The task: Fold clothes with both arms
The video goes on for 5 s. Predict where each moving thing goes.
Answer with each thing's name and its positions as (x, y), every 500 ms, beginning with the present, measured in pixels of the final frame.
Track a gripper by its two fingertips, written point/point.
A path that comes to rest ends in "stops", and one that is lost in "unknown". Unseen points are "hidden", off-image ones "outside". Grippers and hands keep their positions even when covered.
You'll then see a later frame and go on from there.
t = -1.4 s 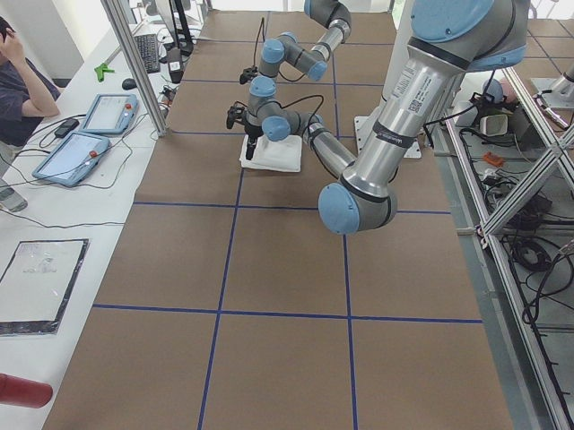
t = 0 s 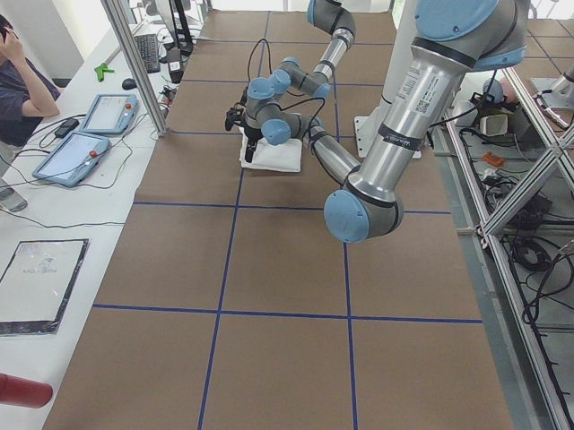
robot's left gripper: (249, 162)/(254, 144) (249, 162)/(255, 144) (258, 164)/(261, 147) (255, 166)/(256, 150) (245, 169)/(245, 154) (225, 180)/(224, 167) (216, 172)/(218, 157) (226, 164)/(232, 147) (219, 186)/(232, 169) (215, 238)/(234, 219) (233, 289)/(248, 263)
robot's right gripper: (249, 133)/(254, 118) (227, 121)/(233, 108) (227, 119)/(233, 105) (232, 114)/(237, 101) (233, 113)/(238, 101) (233, 114)/(238, 101) (233, 113)/(238, 101) (235, 94)/(239, 83) (248, 48)/(248, 38) (268, 17)/(264, 8) (286, 11)/(282, 3)

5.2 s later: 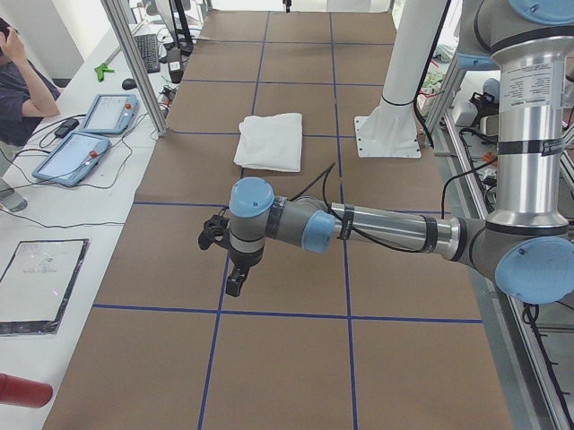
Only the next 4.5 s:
robot's left gripper: (236, 293)/(250, 265) (263, 301)/(273, 270) (270, 311)/(279, 280) stops

